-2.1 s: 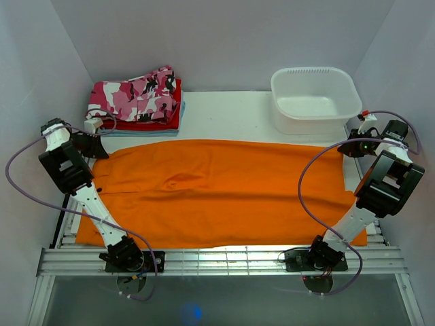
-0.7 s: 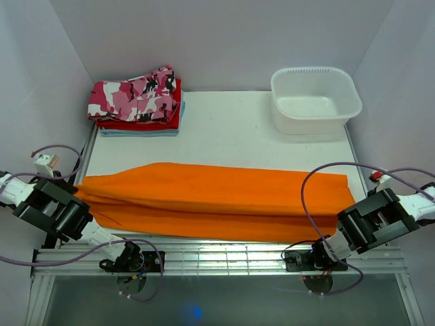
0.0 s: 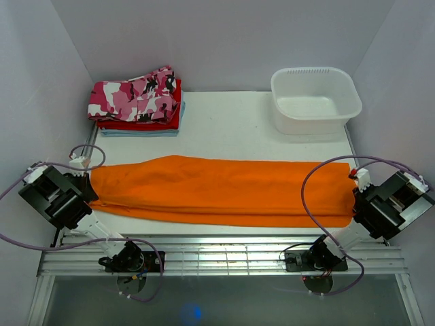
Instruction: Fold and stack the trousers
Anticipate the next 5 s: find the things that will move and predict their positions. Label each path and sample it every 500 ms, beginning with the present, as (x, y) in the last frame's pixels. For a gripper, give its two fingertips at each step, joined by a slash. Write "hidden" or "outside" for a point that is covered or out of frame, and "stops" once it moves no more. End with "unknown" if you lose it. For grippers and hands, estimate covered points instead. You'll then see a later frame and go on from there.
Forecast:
robot's left gripper: (95, 197)/(97, 197) (88, 172)/(90, 172) (84, 184)/(98, 187) (128, 159)/(137, 169) (168, 184)/(173, 196) (174, 186)/(177, 195) (176, 194)/(176, 194) (172, 213)/(172, 213) stops
robot's right gripper: (354, 211)/(354, 211) (358, 194)/(358, 194) (354, 219)/(367, 205) (326, 192)/(333, 181) (302, 205)/(305, 193) (301, 207)/(302, 203) (303, 202)/(303, 202) (304, 218)/(304, 218) (304, 215)/(304, 215) (312, 201)/(311, 187) (311, 219)/(311, 213)

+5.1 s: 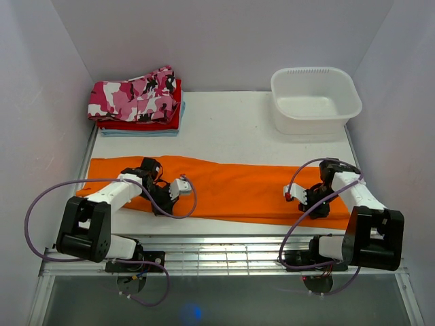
orange trousers: (219, 191) (220, 186) (221, 183) stops
robot's left gripper: (171, 214)/(171, 214) (174, 205)/(174, 205) (171, 208)/(171, 208) (170, 193)/(174, 206) (176, 174)/(184, 180) (165, 181)/(175, 184) (138, 162)/(151, 162) (84, 163)/(97, 156) (88, 189)/(102, 175) (75, 195)/(90, 182) (87, 196)/(96, 185)
robot's right gripper: (311, 218)/(311, 214) (313, 194)/(313, 194) (313, 216)/(313, 216) (322, 205)/(321, 183) (319, 180)/(325, 165) (352, 194)/(364, 193) (342, 201)/(353, 205) (343, 205)/(343, 205) (348, 201)/(348, 201) stops

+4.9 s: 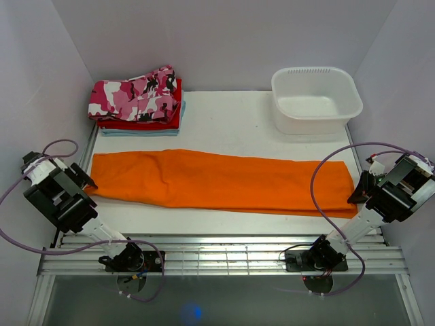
robot's left gripper: (83, 201)/(96, 187) (95, 178)/(95, 178) (98, 166)/(98, 166) (99, 176)/(100, 175) (91, 182)/(96, 175) (92, 187)/(98, 180) (92, 187)/(97, 181) (92, 188)/(97, 180) (91, 189)/(98, 180) (90, 193)/(98, 184) (90, 193)/(97, 184)

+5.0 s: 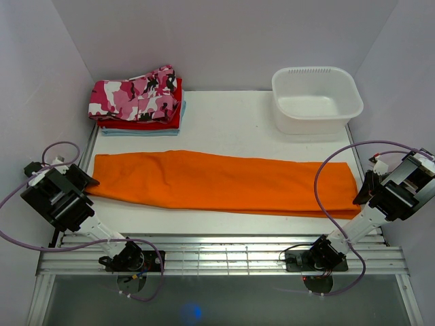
robot's left gripper: (90, 193)/(97, 184) (90, 193)/(97, 184) (89, 193)/(97, 183) (89, 193)/(97, 183) (83, 193)/(97, 181) (76, 164)/(93, 158) (92, 200)/(107, 189) (87, 204)/(102, 190) (101, 191)/(107, 183) (104, 180)/(105, 180) (103, 174)/(110, 170)
robot's right gripper: (354, 203)/(354, 203) (357, 205)/(357, 205) (359, 207)/(359, 207) (361, 209)/(361, 209) (355, 207)/(366, 210) (342, 186)/(356, 184) (328, 204)/(340, 202) (329, 204)/(340, 202) (337, 204)/(343, 202) (336, 202)/(344, 199) (277, 170)/(284, 159)

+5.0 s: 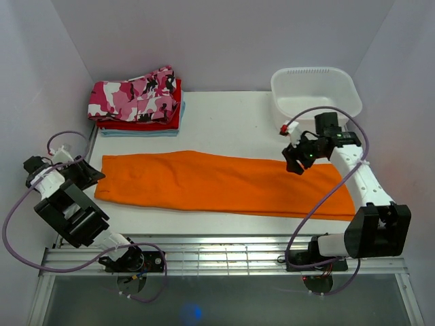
orange trousers: (231, 185) (231, 185) (234, 187) (236, 189) (241, 194) (243, 195) (243, 195) (242, 194) (238, 190) (231, 189) (232, 190)
robot's left gripper: (98, 180)/(105, 174) (145, 167)/(149, 168) (152, 182)/(153, 183) (148, 176)/(152, 177) (148, 151)/(156, 151) (180, 164)/(189, 167) (193, 175)/(197, 177) (192, 171)/(192, 171) (190, 159)/(190, 159) (187, 151)/(187, 151) (155, 136)/(167, 138)
robot's right gripper: (286, 170)/(294, 159) (231, 143)/(236, 137) (199, 153)/(203, 149) (201, 166)/(201, 166) (200, 189)/(200, 189) (202, 186)/(202, 186) (202, 187)/(202, 186) (207, 201)/(210, 186) (210, 201)/(211, 198) (205, 206)/(205, 206) (211, 208)/(212, 205)

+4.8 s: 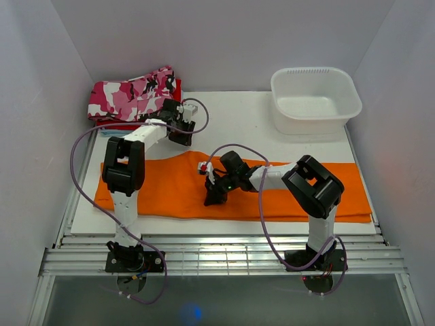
orange trousers: (230, 189) (236, 191) (239, 192) (239, 191) (214, 184) (205, 181) (205, 181) (205, 181) (205, 181) (205, 181) (205, 177)
robot's left gripper: (183, 142)/(190, 145) (114, 153)/(126, 151) (115, 184)/(123, 180) (142, 179)/(143, 179) (113, 164)/(118, 162) (113, 165)/(122, 161) (152, 150)/(158, 153) (222, 194)/(222, 200) (222, 204)/(221, 210) (222, 206)/(222, 207) (224, 197)/(224, 197)
robot's right gripper: (205, 205)/(205, 205) (219, 206)/(221, 201) (223, 184)/(226, 181) (228, 180)/(234, 176) (308, 175)/(315, 173) (330, 201)/(334, 193) (332, 209)/(334, 201) (331, 205)/(331, 205) (333, 207)/(334, 202) (331, 212)/(332, 207) (334, 196)/(334, 195)

